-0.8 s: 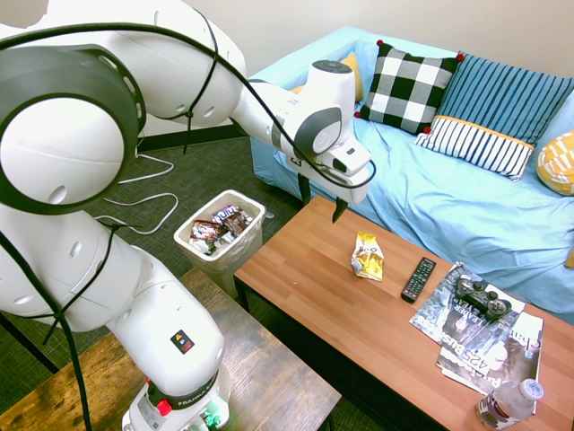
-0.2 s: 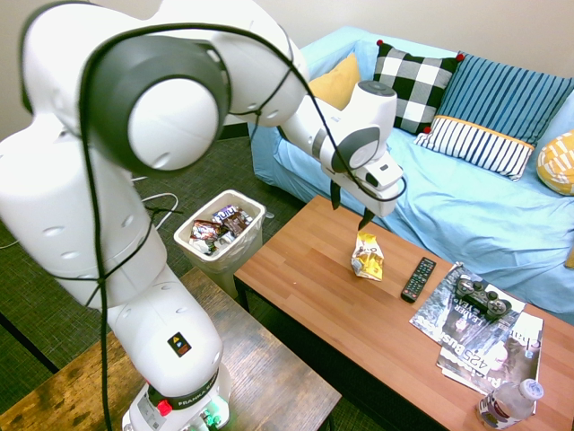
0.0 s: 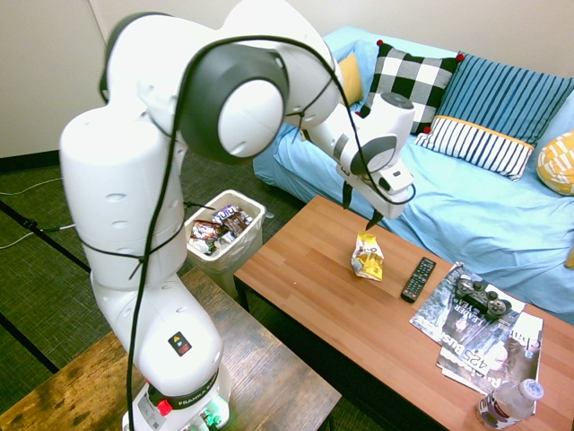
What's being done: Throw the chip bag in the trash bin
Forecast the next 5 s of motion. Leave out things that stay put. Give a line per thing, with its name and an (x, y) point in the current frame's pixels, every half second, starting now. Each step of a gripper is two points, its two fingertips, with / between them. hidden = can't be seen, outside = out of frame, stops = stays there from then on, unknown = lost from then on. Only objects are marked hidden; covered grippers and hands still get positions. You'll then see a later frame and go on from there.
yellow chip bag: (368, 257) (368, 257) (368, 257) (367, 254) (365, 252) (366, 252) (368, 245) (347, 212) (298, 159) (247, 164) (225, 177)
gripper: (368, 228)/(348, 208) (373, 238)/(359, 218) (375, 258)/(364, 239) (374, 263)/(363, 244) (374, 261)/(365, 243) (373, 257)/(368, 247) (375, 251)/(374, 249) (366, 211)/(366, 211) (308, 157)/(308, 157) (251, 158)/(251, 158) (227, 172)/(227, 172)

